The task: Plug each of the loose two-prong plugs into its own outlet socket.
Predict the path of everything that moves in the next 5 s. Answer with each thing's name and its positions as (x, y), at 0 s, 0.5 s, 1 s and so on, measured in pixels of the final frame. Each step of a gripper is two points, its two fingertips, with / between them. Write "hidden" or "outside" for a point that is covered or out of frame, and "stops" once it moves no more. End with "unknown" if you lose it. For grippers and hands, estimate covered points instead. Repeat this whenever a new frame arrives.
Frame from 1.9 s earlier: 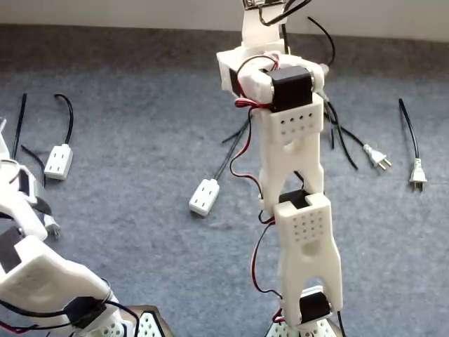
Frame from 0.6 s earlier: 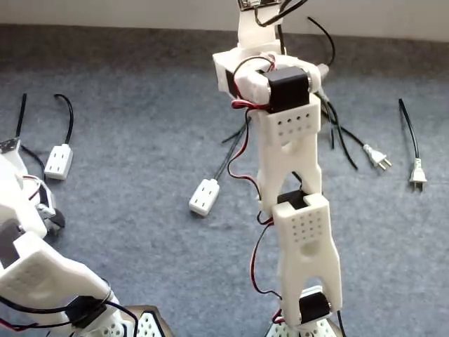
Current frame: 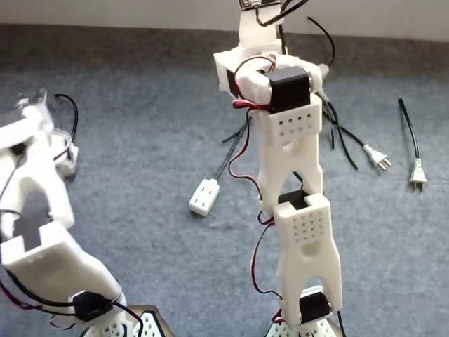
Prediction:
white two-prong plug with curved cord: hidden hidden (133, 88) (138, 100) (143, 106) (147, 105) (153, 108) (135, 106) (143, 107) (145, 109) (155, 112)
left gripper: (72, 176)/(60, 180) (130, 104)/(117, 107) (145, 86)/(134, 92) (148, 94)/(141, 105) (153, 95)/(148, 109) (157, 94)/(151, 109) (162, 97)/(156, 112) (143, 95)/(139, 110) (151, 97)/(147, 111) (153, 98)/(149, 113) (161, 101)/(157, 115)
right gripper: (248, 96)/(262, 93) (276, 89)/(290, 88) (284, 89)/(298, 89) (258, 106)/(271, 105) (236, 122)/(249, 119) (221, 135)/(233, 131) (212, 146)/(225, 141) (217, 146)/(229, 142) (202, 154)/(215, 148) (201, 145)/(213, 139) (211, 138)/(224, 134)

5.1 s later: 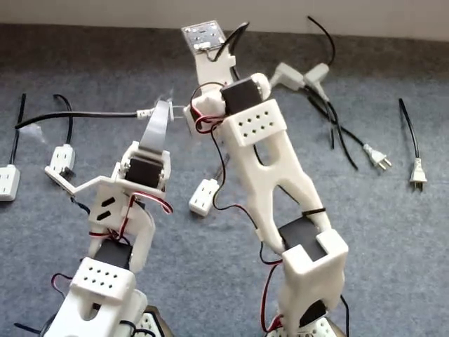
white two-prong plug with curved cord: (157, 112) (157, 112) (157, 112) (164, 115) (168, 120) (157, 118) (159, 119) (159, 119) (156, 117) (165, 120) (173, 121)
left gripper: (163, 102)/(159, 116) (162, 102)/(159, 116) (162, 102)/(159, 116) (170, 104)/(165, 118) (173, 108)/(168, 123) (162, 106)/(158, 121) (163, 107)/(159, 122) (163, 107)/(159, 122) (160, 106)/(156, 121) (170, 108)/(166, 121) (178, 110)/(173, 124)
right gripper: (213, 137)/(226, 133) (208, 147)/(221, 142) (204, 157)/(216, 151) (205, 150)/(218, 144) (225, 140)/(237, 135) (221, 145)/(234, 140) (203, 154)/(216, 147) (199, 148)/(212, 141) (196, 143)/(209, 137) (208, 128)/(220, 123) (215, 128)/(228, 123)

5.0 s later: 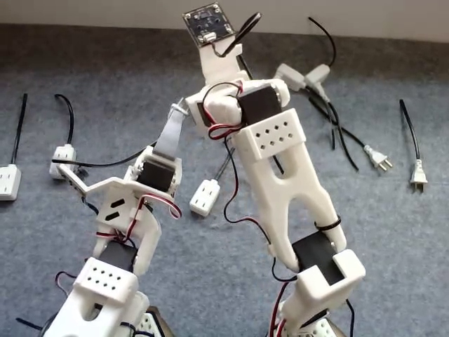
white two-prong plug with curved cord: (173, 121) hidden hidden hidden hidden (196, 164) (196, 174) (196, 184) (196, 194) stops
left gripper: (178, 110)/(173, 124) (176, 127)/(170, 137) (173, 144)/(168, 151) (180, 151)/(173, 158) (190, 155)/(181, 162) (199, 159)/(189, 167) (200, 169)/(190, 177) (201, 179)/(191, 187) (201, 189)/(192, 197) stops
right gripper: (215, 128)/(228, 123) (256, 142)/(269, 139) (297, 155)/(311, 156) (301, 165)/(315, 166) (295, 173)/(309, 173) (290, 181)/(304, 181) (289, 180)/(303, 180) (287, 178)/(301, 178) stops

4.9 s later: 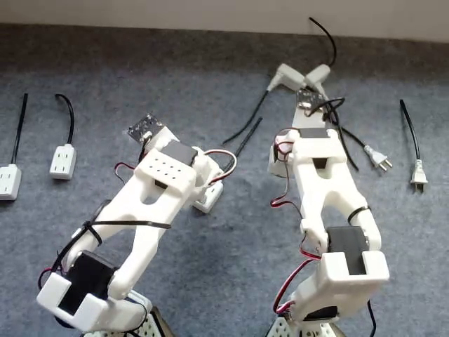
white two-prong plug with curved cord: (199, 194) hidden (201, 190) (197, 181) (193, 173) (191, 168) (191, 168) (191, 168) hidden hidden hidden
white socket with straight cord: (208, 195) (214, 191) (215, 191) (212, 186) (209, 182) (208, 179) (208, 179) (208, 179) stops
left gripper: (203, 189)/(194, 197) (204, 187)/(194, 195) (206, 185)/(195, 192) (216, 149)/(191, 167) (227, 113)/(187, 142) (213, 87)/(167, 126) (177, 81)/(136, 125) (169, 81)/(129, 126) (169, 83)/(130, 127) (170, 85)/(130, 128) (170, 88)/(131, 130)
right gripper: (286, 177)/(300, 177) (286, 177)/(300, 177) (286, 177)/(300, 177) (285, 177)/(300, 177) (284, 177)/(300, 177) (276, 180)/(293, 177) (253, 185)/(269, 174) (232, 188)/(245, 169) (221, 189)/(232, 170) (210, 191)/(218, 172) (218, 181)/(225, 162)

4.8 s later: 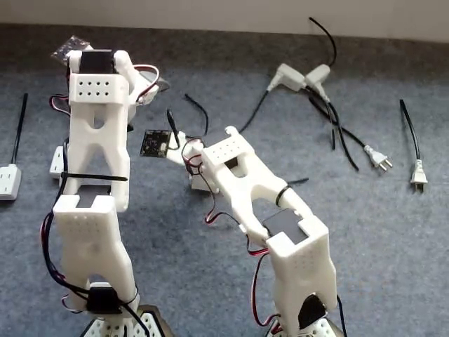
white socket with straight cord: (208, 183) hidden hidden hidden hidden hidden hidden (344, 83) stops
joined white socket and plug: (316, 79) (316, 79) (316, 79) (318, 79) (321, 77) (324, 76) stops
left gripper: (170, 86)/(130, 129) (170, 90)/(132, 132) (171, 94)/(133, 135) (171, 97)/(134, 136) (171, 97)/(134, 136) (171, 97)/(134, 136) (175, 101)/(138, 139) (180, 106)/(143, 143) (180, 106)/(142, 143) (180, 106)/(142, 143) (185, 107)/(147, 143)
right gripper: (204, 192)/(210, 173) (239, 164)/(248, 147) (274, 136)/(285, 121) (300, 114)/(313, 101) (315, 102)/(327, 91) (330, 90)/(341, 80) (361, 112)/(376, 109) (396, 143)/(417, 149) (398, 168)/(423, 174) (410, 173)/(424, 176) (414, 140)/(427, 144)

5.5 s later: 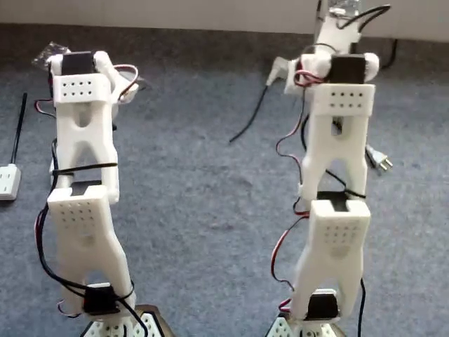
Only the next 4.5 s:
white socket with curved cord: (62, 161) (62, 161) (62, 161) (62, 161) (65, 162) (56, 140) (70, 111) (139, 125) (196, 175) (210, 204)
left gripper: (149, 86)/(114, 128) (83, 98)/(62, 139) (18, 110)/(10, 149) (59, 134)/(12, 165) (82, 153)/(43, 168) (71, 139)/(47, 146) (81, 113)/(61, 113) (151, 131)/(132, 122) (208, 184)/(190, 169) (222, 212)/(203, 197)
right gripper: (310, 96)/(323, 98) (233, 155)/(246, 151) (156, 213)/(169, 204) (148, 183)/(164, 172) (182, 142)/(200, 138) (206, 122)/(224, 122) (225, 112)/(243, 112) (249, 100)/(267, 103) (260, 97)/(278, 99) (260, 98)/(278, 100)

